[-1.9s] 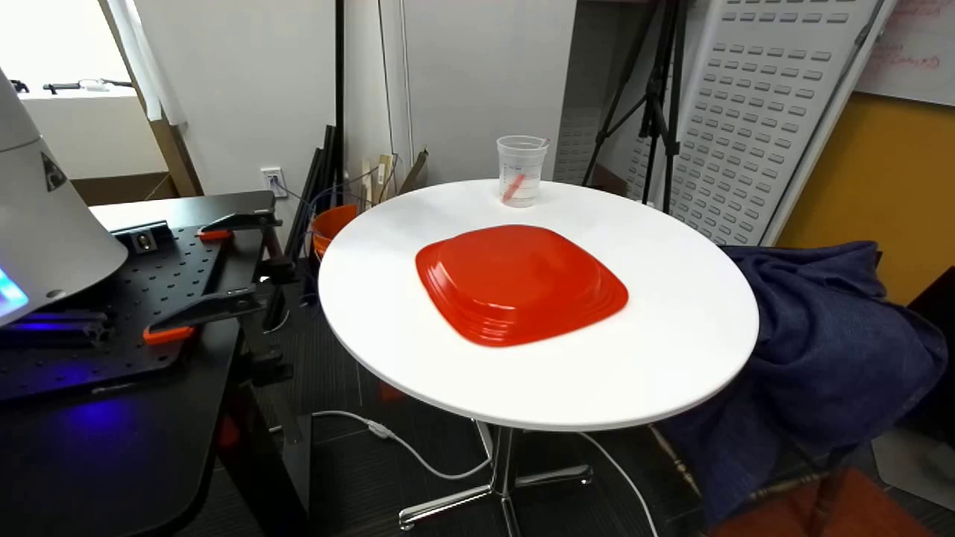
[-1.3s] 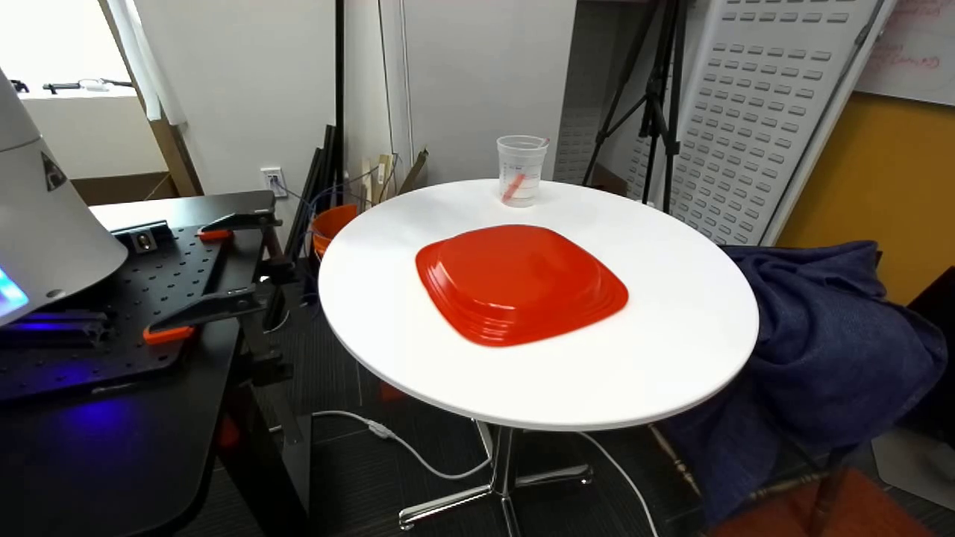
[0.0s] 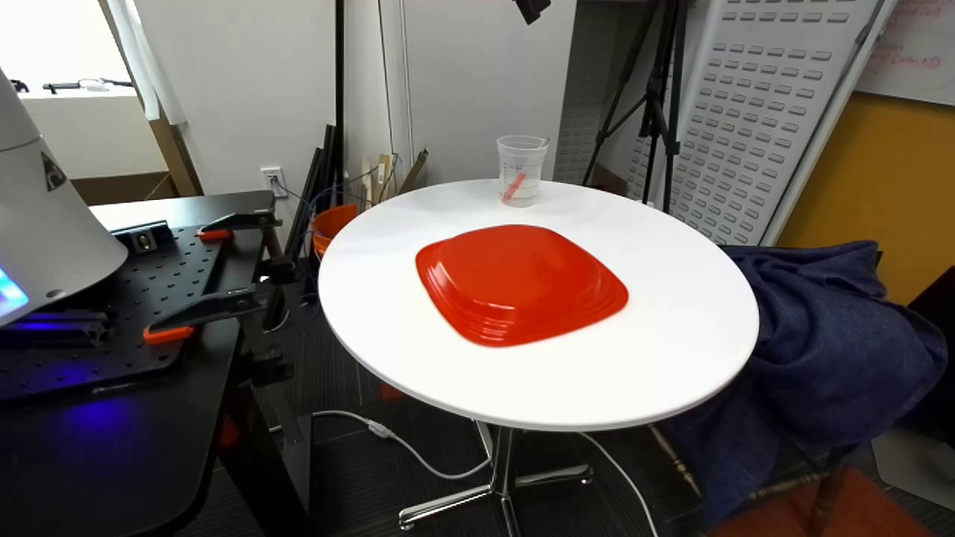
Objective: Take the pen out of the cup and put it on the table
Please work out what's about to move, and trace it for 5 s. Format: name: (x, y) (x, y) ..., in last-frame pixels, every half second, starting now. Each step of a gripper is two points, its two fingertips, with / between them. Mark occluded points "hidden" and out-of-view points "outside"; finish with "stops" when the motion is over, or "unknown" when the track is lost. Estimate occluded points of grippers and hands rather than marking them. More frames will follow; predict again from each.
gripper: (544, 8)/(534, 19) (555, 29)/(543, 36) (560, 33)/(547, 41) (566, 77)/(556, 79) (562, 100)/(548, 93) (543, 108)/(530, 94) (524, 121)/(516, 105) (521, 129)/(516, 114) (527, 135)/(523, 124) (530, 141)/(526, 133) (532, 148)/(528, 141)

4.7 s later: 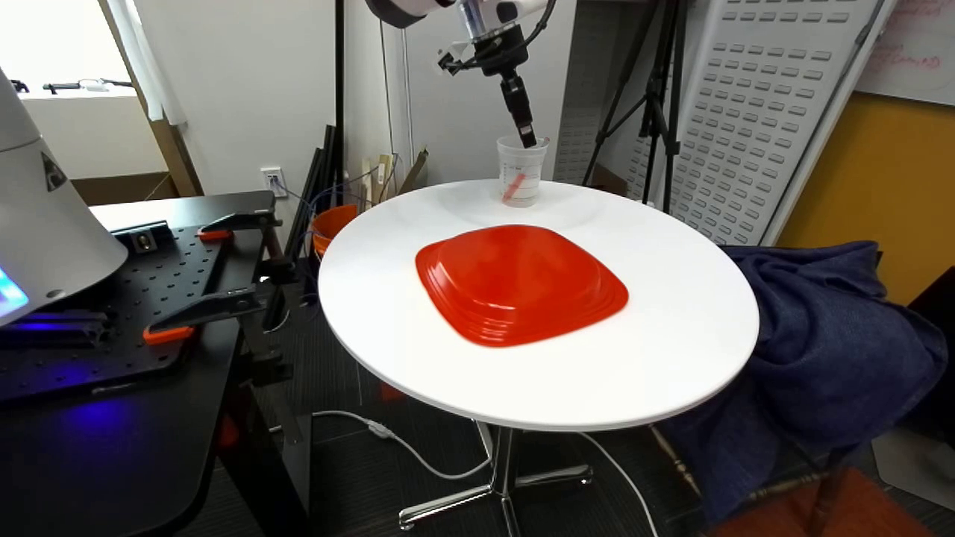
gray pen with orange cap: (525, 170) (525, 170) (525, 170) (526, 170) (528, 170) (528, 167) (528, 163) (527, 159) (527, 144) (527, 118) (524, 101)
gripper: (531, 144)/(527, 137) (533, 148)/(529, 141) (535, 145)/(530, 139) (536, 150)/(530, 145) (540, 158)/(534, 153) (538, 160)/(536, 158) (534, 154)/(532, 154) (536, 147)/(534, 147) (534, 135)/(532, 135) (533, 110)/(531, 110) (529, 87)/(528, 88)

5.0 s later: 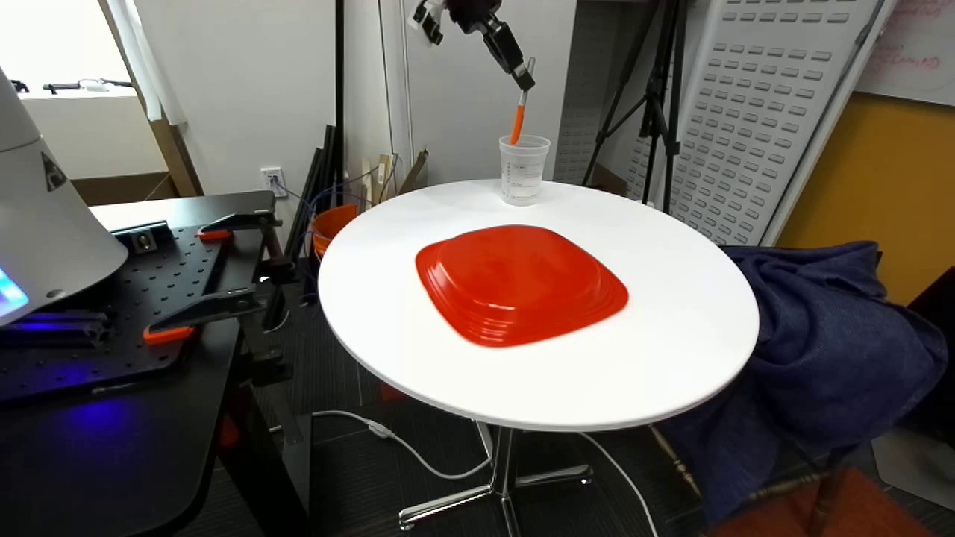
gray pen with orange cap: (524, 101) (535, 90) (563, 87) (592, 84) (617, 83) (630, 88) (644, 98) (656, 117) (668, 136) (667, 158) (652, 185)
gripper: (529, 87)/(528, 88) (540, 75)/(539, 75) (565, 72)/(566, 72) (594, 68)/(595, 69) (637, 59)/(639, 60) (652, 67)/(653, 67) (654, 74)/(656, 74) (683, 82)/(684, 83) (709, 89)/(706, 90) (673, 154)/(670, 153) (646, 180)/(644, 178)

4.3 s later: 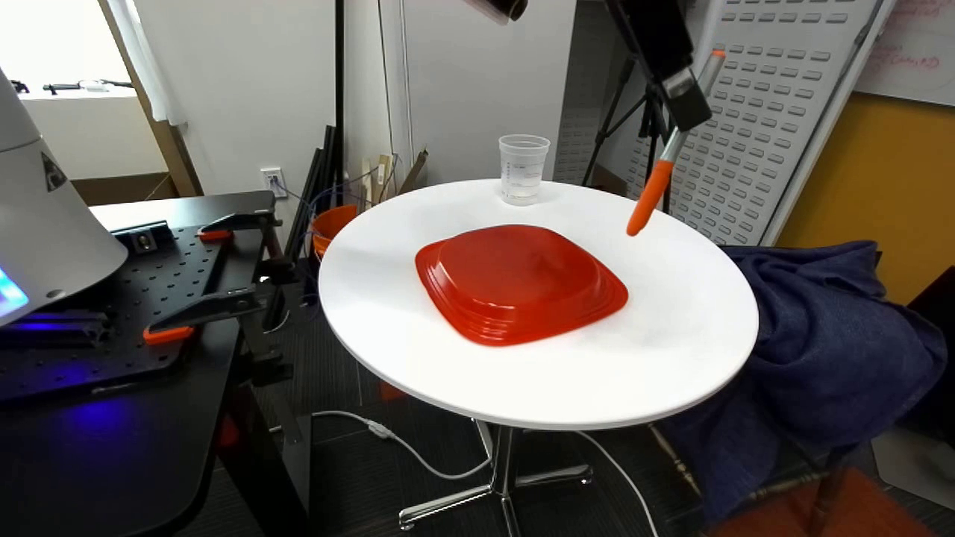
gray pen with orange cap: (675, 146) (659, 173) (644, 199) (630, 225) (628, 247) (627, 269) (626, 280) stops
gripper: (697, 121)/(695, 121) (654, 172)/(651, 170) (661, 178)/(656, 177) (658, 210)/(652, 208) (634, 251)/(628, 248) (649, 265)/(643, 262) (659, 269)/(653, 266) (652, 276)/(646, 273) stops

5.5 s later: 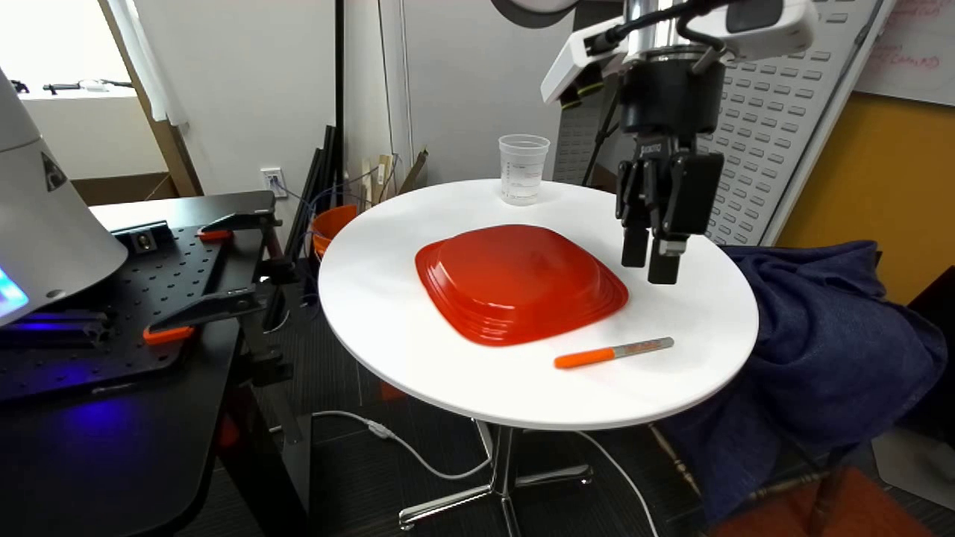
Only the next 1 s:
gripper: (664, 282)/(635, 267) (666, 281)/(633, 264) (684, 259)/(644, 245)

